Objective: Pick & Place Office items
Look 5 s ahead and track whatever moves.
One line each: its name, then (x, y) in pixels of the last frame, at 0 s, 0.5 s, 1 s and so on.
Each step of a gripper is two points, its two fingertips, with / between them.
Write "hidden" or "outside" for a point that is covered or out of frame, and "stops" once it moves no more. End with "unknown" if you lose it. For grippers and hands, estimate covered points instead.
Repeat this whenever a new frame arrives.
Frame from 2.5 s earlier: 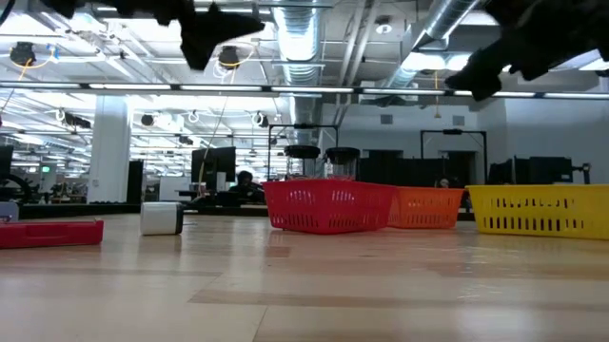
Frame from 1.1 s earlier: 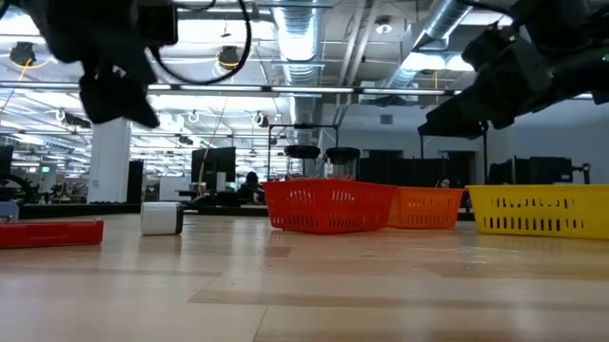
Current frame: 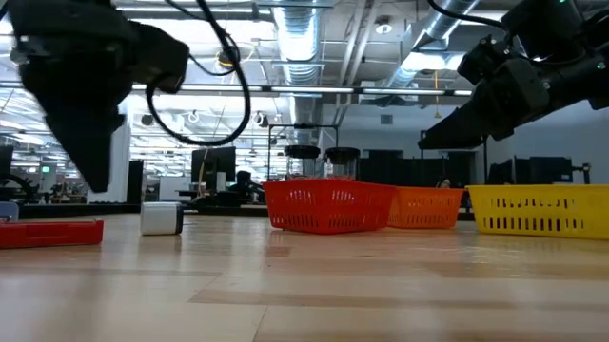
long red box: (49, 234) (49, 234) (48, 233) (58, 222) (133, 159) (244, 72) (265, 75) (285, 79) (297, 82) (301, 93) (325, 125)
robot's left gripper: (105, 190)/(106, 184) (74, 224)/(69, 225) (84, 224)/(84, 225) (79, 237)/(78, 240) (186, 148)/(186, 135) (286, 78)/(287, 54) (322, 90)/(323, 66) (320, 86)/(319, 60) (317, 88)/(315, 61) (317, 91)/(317, 61) (320, 89)/(321, 55)
robot's right gripper: (424, 136)/(417, 147) (424, 137)/(418, 147) (424, 137)/(418, 147) (424, 137)/(418, 147) (417, 132)/(413, 142) (437, 24)/(414, 26) (382, 57)/(354, 39) (306, 96)/(284, 62) (282, 97)/(275, 86) (284, 107)/(279, 100) (304, 151)/(299, 145)

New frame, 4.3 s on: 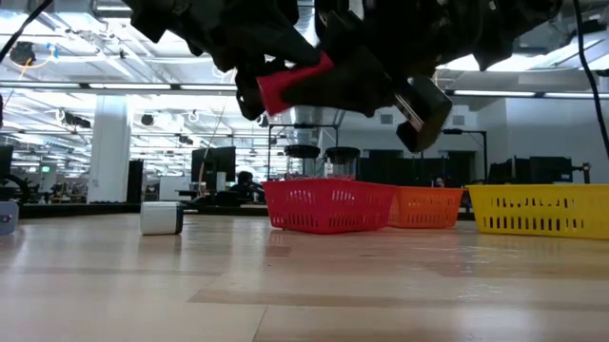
long red box: (296, 83) (308, 107) (372, 136) (502, 110) (546, 120) (557, 167) (568, 214) (568, 223) stops
robot's left gripper: (316, 89)/(314, 58) (320, 91)/(320, 58) (320, 90)/(321, 57) (321, 90)/(322, 58) (321, 89)/(322, 57) (321, 88)/(322, 57) (322, 88)/(322, 56) (322, 87)/(323, 56) (322, 87)/(323, 56) (322, 87)/(323, 56) (276, 95)/(278, 73)
robot's right gripper: (281, 100)/(277, 93) (292, 122)/(286, 115) (349, 158)/(345, 152) (498, 125)/(495, 124) (540, 136)/(537, 136) (562, 180)/(558, 177) (575, 199)/(564, 190) (591, 184)/(571, 174) (492, 90)/(477, 97) (463, 45)/(440, 58) (397, 38)/(379, 53)

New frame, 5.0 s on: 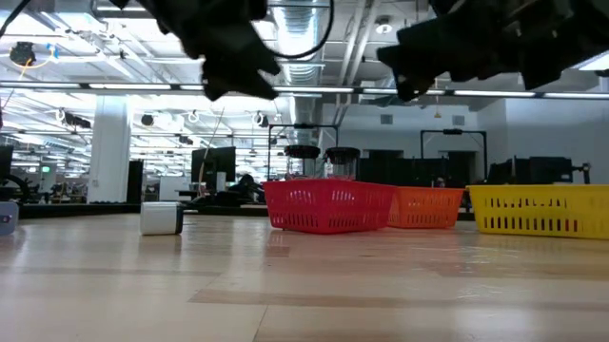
white and black cube charger: (162, 219) (162, 219) (162, 219) (162, 218) (163, 218) (164, 218) (165, 218) (165, 218) (165, 218) (175, 211) (224, 178)
robot's left gripper: (276, 95)/(278, 73) (216, 158)/(219, 145) (184, 176)/(187, 168) (160, 202)/(161, 201) (168, 203)/(163, 203) (160, 224)/(155, 229) (181, 193)/(180, 191) (176, 202)/(169, 203) (166, 217)/(159, 218) (167, 216)/(163, 217) (203, 196)/(202, 192)
robot's right gripper: (397, 38)/(379, 53) (349, 83)/(334, 97) (333, 65)/(322, 78) (333, 66)/(322, 79) (333, 66)/(322, 79) (332, 68)/(320, 81) (337, 76)/(316, 99) (340, 81)/(318, 103) stops

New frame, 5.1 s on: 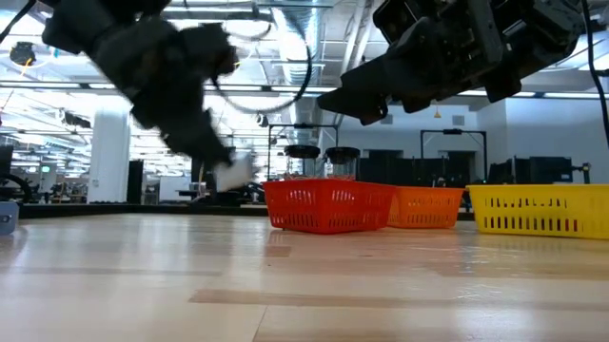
white and black cube charger: (234, 172) (275, 107) (295, 78) (302, 59) (304, 57) (307, 55) (308, 53) (310, 54) (310, 57) (318, 81) (337, 140)
robot's left gripper: (230, 173)/(229, 167) (271, 121)/(271, 102) (289, 92)/(290, 70) (298, 74)/(298, 49) (301, 72)/(301, 47) (304, 68)/(304, 42) (305, 66)/(305, 38) (305, 67)/(305, 33) (305, 69)/(305, 31) (306, 70)/(306, 27) (308, 83)/(313, 41)
robot's right gripper: (340, 81)/(318, 103) (354, 72)/(320, 62) (330, 53)/(298, 42) (326, 58)/(296, 38) (311, 52)/(285, 34) (312, 60)/(288, 44) (307, 50)/(290, 39) (305, 49)/(292, 40) (304, 50)/(292, 43) (306, 58)/(293, 53) (325, 135)/(315, 127)

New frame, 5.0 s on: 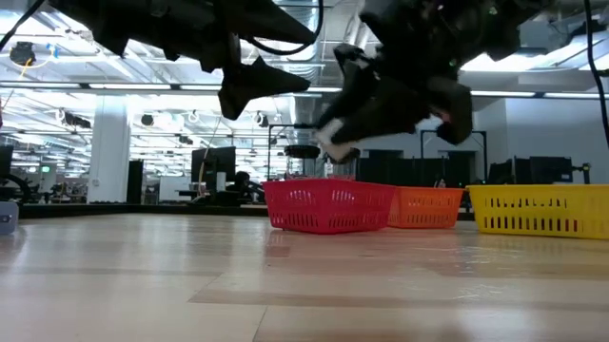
white and black cube charger: (337, 140) (394, 127) (419, 186) (420, 195) (421, 205) (422, 214) stops
robot's left gripper: (308, 83)/(313, 41) (309, 85)/(314, 45) (309, 84)/(313, 45) (309, 83)/(313, 44) (307, 66)/(309, 23) (301, 24)/outside (304, 30)/outside (236, 98)/(227, 81) (144, 140)/(122, 126) (61, 195)/(1, 194) (28, 204)/outside
robot's right gripper: (325, 135)/(315, 127) (382, 137)/(376, 130) (401, 195)/(398, 187) (399, 183)/(397, 178) (423, 90)/(420, 90) (436, 40)/(429, 46) (409, 69)/(404, 74) (396, 89)/(385, 98) (396, 112)/(383, 119) stops

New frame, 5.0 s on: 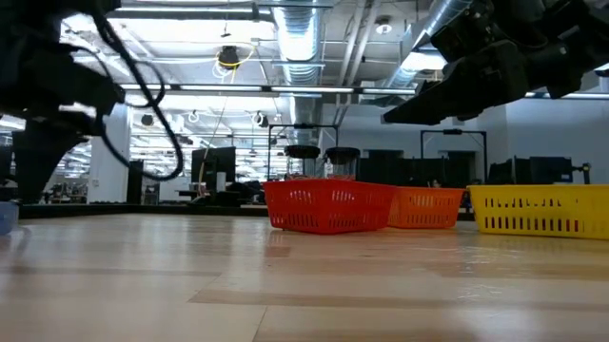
grey-blue power adapter: (2, 219) (0, 219) (0, 219) hidden hidden hidden (250, 82) (257, 80) (247, 75) (251, 64) (257, 66)
robot's left gripper: (31, 202)/outside (27, 206)/outside (8, 204)/outside (12, 203)/outside outside (15, 214)/outside (236, 109)/(217, 83) (276, 88)/(265, 56) (268, 88)/(251, 55) (277, 72)/(258, 37) (284, 78)/(269, 45)
robot's right gripper: (396, 112)/(384, 119) (396, 112)/(384, 119) (396, 112)/(384, 119) (396, 112)/(384, 119) (396, 112)/(383, 119) (392, 102)/(380, 110) (395, 97)/(376, 87) (306, 63)/(293, 49) (265, 78)/(246, 55) (271, 77)/(244, 51) (265, 74)/(248, 55)

